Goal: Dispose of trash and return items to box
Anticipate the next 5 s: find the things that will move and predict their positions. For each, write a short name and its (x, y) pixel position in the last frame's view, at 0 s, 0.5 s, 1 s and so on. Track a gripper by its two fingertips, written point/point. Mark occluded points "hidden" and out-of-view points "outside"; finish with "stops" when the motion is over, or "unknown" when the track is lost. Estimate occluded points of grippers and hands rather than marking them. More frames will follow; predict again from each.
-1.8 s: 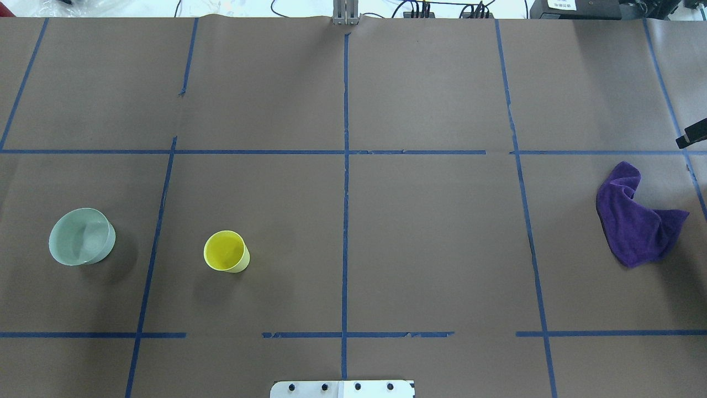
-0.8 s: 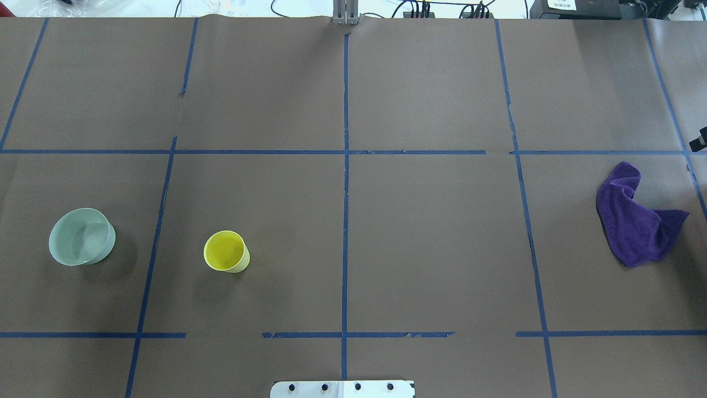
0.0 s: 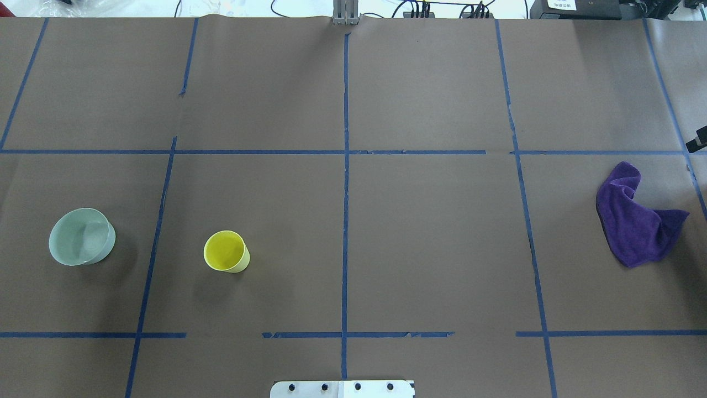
yellow cup: (226, 251) (226, 251) (226, 251) (226, 251) (226, 251) (226, 251) (226, 251) (226, 251) (229, 244) (225, 235) (163, 194)
robot's left gripper: outside (19, 184)/(59, 185) (151, 232)/(194, 226) (185, 245)/(230, 240) (185, 246)/(229, 242) (189, 248)/(230, 244) (200, 247)/(230, 245) (202, 247)/(230, 245) (212, 246)/(224, 245) (212, 238)/(214, 238) (158, 198)/(160, 199)
robot's right gripper: (688, 151)/outside (681, 156)/outside (681, 158)/outside (680, 159)/outside stops

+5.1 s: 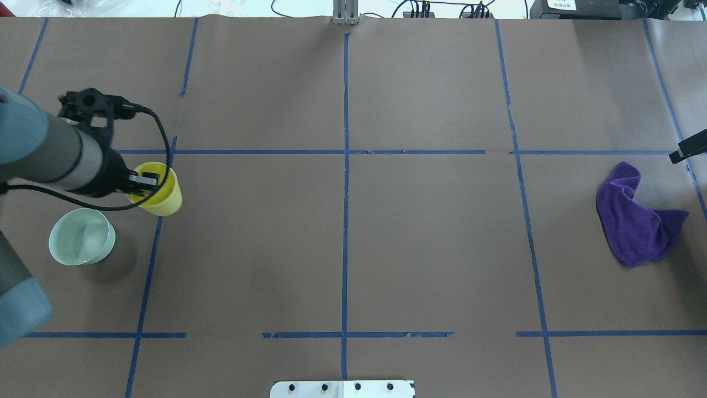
yellow cup: (156, 189) (46, 158) hidden hidden hidden hidden hidden hidden hidden hidden hidden
robot's left gripper: (147, 193)/(149, 193) (26, 147)/(28, 147) outside outside outside outside outside outside outside outside outside
robot's right gripper: (675, 161)/outside (672, 161)/(706, 157) (670, 160)/(704, 155) (668, 160)/(702, 155) (667, 162)/(699, 155) (664, 163)/(696, 156) (664, 163)/(696, 156) (663, 161)/(696, 154) (663, 162)/(696, 155) (663, 162)/(696, 155) (643, 170)/(678, 170)

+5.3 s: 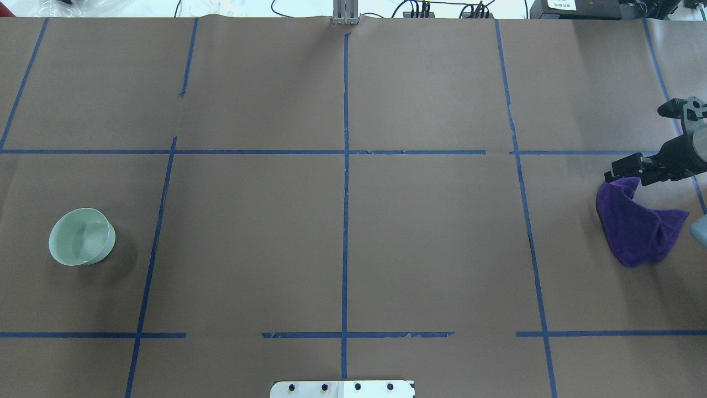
purple cloth: (637, 219) (637, 221) (637, 212) (636, 202) hidden hidden hidden hidden hidden hidden hidden
robot's left gripper: outside outside outside/(5, 160) (39, 174)/(62, 176) (52, 178)/(77, 180) (52, 181)/(79, 184) (44, 197)/(75, 201) (47, 231)/(80, 236) (38, 246)/(71, 252) (57, 249)/(81, 254) (73, 247)/(74, 247)
robot's right gripper: (611, 179)/(645, 182) (605, 197)/(628, 199) (626, 199)/(628, 199) (701, 169)/(703, 170) outside outside outside outside outside outside outside

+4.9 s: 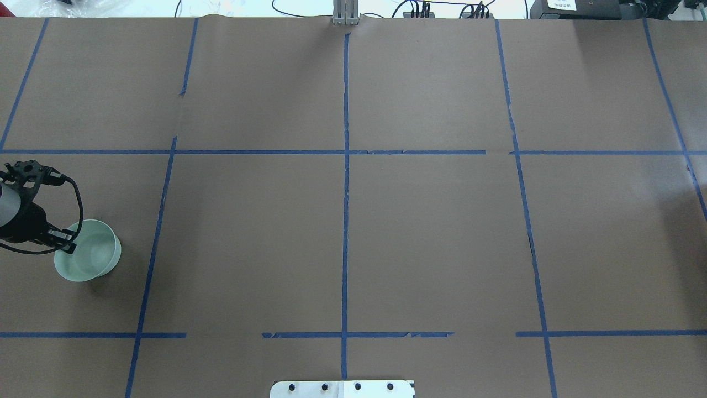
pale green bowl: (87, 250) (49, 231) hidden hidden hidden hidden hidden hidden hidden hidden hidden
robot's left gripper: (73, 248)/(74, 248) (22, 221)/(23, 221) outside outside outside outside outside outside outside outside outside
robot's right gripper: outside outside (687, 151)/outside (671, 163)/outside (670, 164)/(706, 163) (672, 166)/outside (672, 167)/outside (699, 161)/outside outside outside outside

